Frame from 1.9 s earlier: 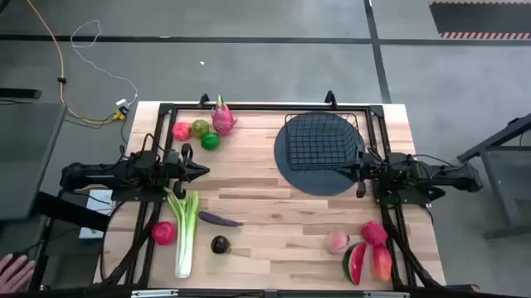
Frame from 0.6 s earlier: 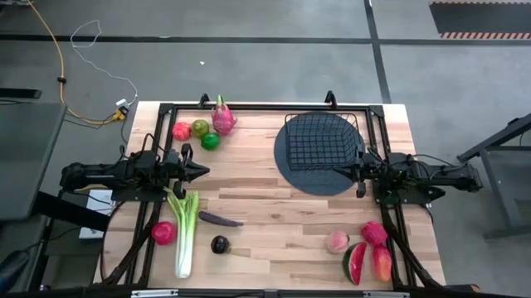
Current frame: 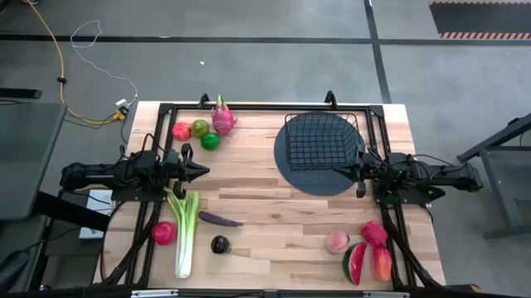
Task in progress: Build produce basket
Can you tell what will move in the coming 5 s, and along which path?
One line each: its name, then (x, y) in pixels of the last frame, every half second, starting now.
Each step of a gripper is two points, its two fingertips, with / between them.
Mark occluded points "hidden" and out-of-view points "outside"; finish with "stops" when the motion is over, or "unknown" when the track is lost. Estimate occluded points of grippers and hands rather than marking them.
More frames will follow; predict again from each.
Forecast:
robot's right gripper: (334, 169)/(334, 169) (334, 169)/(334, 169) (334, 169)/(334, 169) (334, 169)/(334, 169) (334, 169)/(334, 169) (334, 169)/(334, 169) (334, 169)/(334, 169) (334, 168)/(334, 168) (334, 167)/(334, 167) (351, 152)/(350, 151) (346, 167)/(341, 150)

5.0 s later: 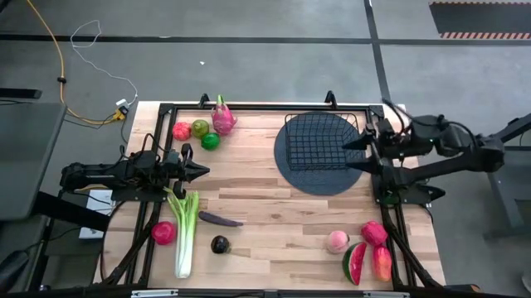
robot's right gripper: (346, 167)/(341, 150) (348, 195)/(342, 177) (339, 221)/(351, 206) (335, 246)/(350, 231) (331, 248)/(345, 232) (337, 255)/(341, 234) (337, 253)/(338, 231) (338, 255)/(337, 233) (337, 254)/(336, 233) (338, 250)/(337, 234) (336, 239)/(336, 222)

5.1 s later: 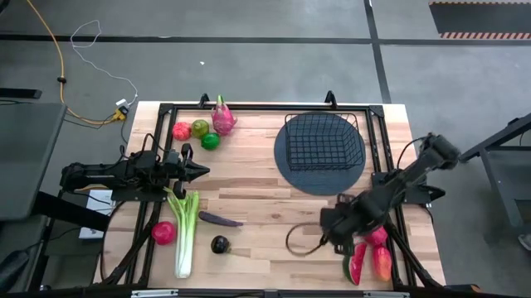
pale pink peach: hidden hidden (293, 192) (300, 157) (321, 134) (334, 135) (332, 137) (330, 139) (330, 142) stops
robot's left gripper: (209, 171)/(209, 171) (206, 167)/(206, 167) (193, 148)/(191, 150) (202, 136)/(199, 149) (216, 135)/(213, 146) (229, 135)/(229, 146) (227, 140)/(226, 151) (227, 140)/(226, 151) (227, 140)/(226, 151) (227, 139)/(227, 150) (227, 143)/(227, 155)
robot's right gripper: (336, 238)/(338, 223) (301, 213)/(304, 202) (291, 194)/(294, 182) (295, 154)/(301, 142) (319, 137)/(327, 124) (324, 133)/(338, 129) (322, 136)/(337, 135) (321, 136)/(336, 136) (319, 133)/(337, 131) (311, 141)/(325, 129) (302, 160)/(308, 144)

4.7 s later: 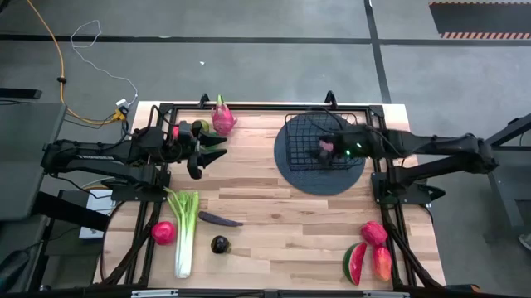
dark green lime: (210, 141) (210, 141) (210, 141) (210, 141) (210, 141) (214, 138) (225, 138) (235, 149) (246, 158) (256, 167) (263, 173)
robot's left gripper: (227, 139)/(227, 150) (227, 145)/(228, 157) (214, 134)/(221, 143) (203, 135)/(214, 146) (207, 136)/(219, 147) (207, 136)/(218, 145) (223, 126)/(231, 136) (234, 142)/(239, 155) (255, 160)/(258, 174) (263, 166)/(265, 181) (263, 167)/(265, 182)
robot's right gripper: (307, 152)/(317, 140) (301, 164)/(305, 145) (301, 159)/(306, 140) (301, 158)/(307, 140) (301, 158)/(307, 140) (301, 158)/(307, 140) (301, 157)/(306, 141) (301, 159)/(305, 142) (279, 171)/(283, 152) (267, 181)/(271, 163) (267, 178)/(269, 167)

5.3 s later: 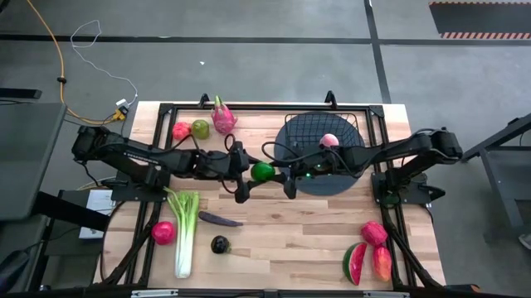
dark green lime: (263, 172) (290, 151) (301, 142) (311, 133) (311, 139) (317, 143) (319, 143) (319, 142) stops
robot's left gripper: (263, 164)/(265, 182) (230, 138)/(236, 157) (206, 131)/(208, 147) (206, 132)/(209, 144) (207, 133)/(209, 144) (207, 133)/(209, 144) (207, 133)/(209, 144) (207, 132)/(209, 144) (207, 133)/(209, 144) (207, 133)/(209, 144) (208, 137)/(210, 149)
robot's right gripper: (268, 178)/(269, 167) (293, 156)/(297, 146) (306, 148)/(310, 138) (312, 138)/(318, 129) (311, 144)/(315, 135) (319, 143)/(324, 134) (319, 143)/(325, 134) (318, 144)/(325, 134) (310, 137)/(320, 122) (300, 119)/(312, 106) (292, 143)/(298, 126)

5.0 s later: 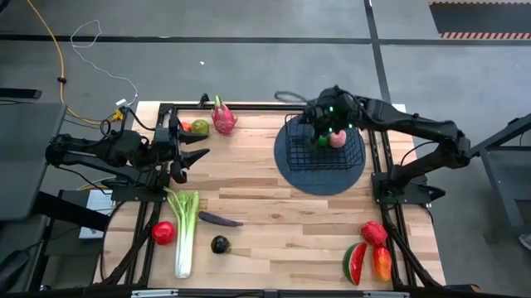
light green pear: (200, 129) (200, 129) (200, 129) (200, 129) (200, 129) (200, 129) (201, 130) (201, 131) (208, 133) (217, 137) (226, 140)
robot's left gripper: (208, 137)/(210, 149) (209, 138)/(211, 150) (209, 136)/(211, 148) (207, 117)/(214, 126) (188, 117)/(205, 126) (184, 119)/(201, 124) (188, 126)/(205, 127) (195, 125)/(204, 125) (196, 124)/(202, 124) (195, 103)/(200, 103) (213, 131)/(215, 136)
robot's right gripper: (292, 143)/(298, 126) (312, 148)/(311, 132) (323, 153)/(318, 135) (322, 150)/(318, 133) stops

